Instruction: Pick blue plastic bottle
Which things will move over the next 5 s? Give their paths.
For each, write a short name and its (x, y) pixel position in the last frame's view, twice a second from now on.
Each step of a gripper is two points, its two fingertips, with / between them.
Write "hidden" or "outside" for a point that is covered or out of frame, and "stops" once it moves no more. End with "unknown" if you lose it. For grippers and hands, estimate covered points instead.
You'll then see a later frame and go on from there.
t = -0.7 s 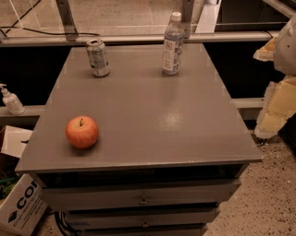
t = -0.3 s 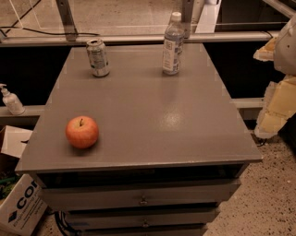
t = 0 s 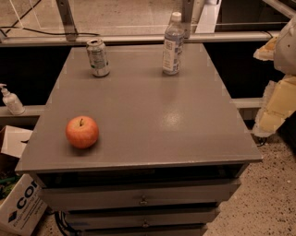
robot gripper: (259, 133)/(255, 56) (243, 123)/(250, 55) (228, 113)/(242, 53) (213, 104)/(234, 50) (199, 94)/(225, 47) (189, 90)/(218, 48) (179, 86)/(211, 50) (168, 78)/(199, 48) (161, 68)/(186, 44) (158, 60)/(175, 44) (160, 57)/(172, 46)

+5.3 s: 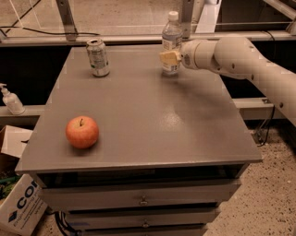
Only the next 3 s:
clear plastic bottle with blue label: (172, 45) (173, 38) (177, 27) (176, 27) (175, 27) (168, 34) (148, 54)
robot gripper: (161, 57)/(173, 46) (160, 51)/(173, 40) (162, 40)/(175, 30) (162, 40)/(175, 30) (160, 40)/(173, 30) (158, 41)/(175, 28) (150, 47)/(181, 24)

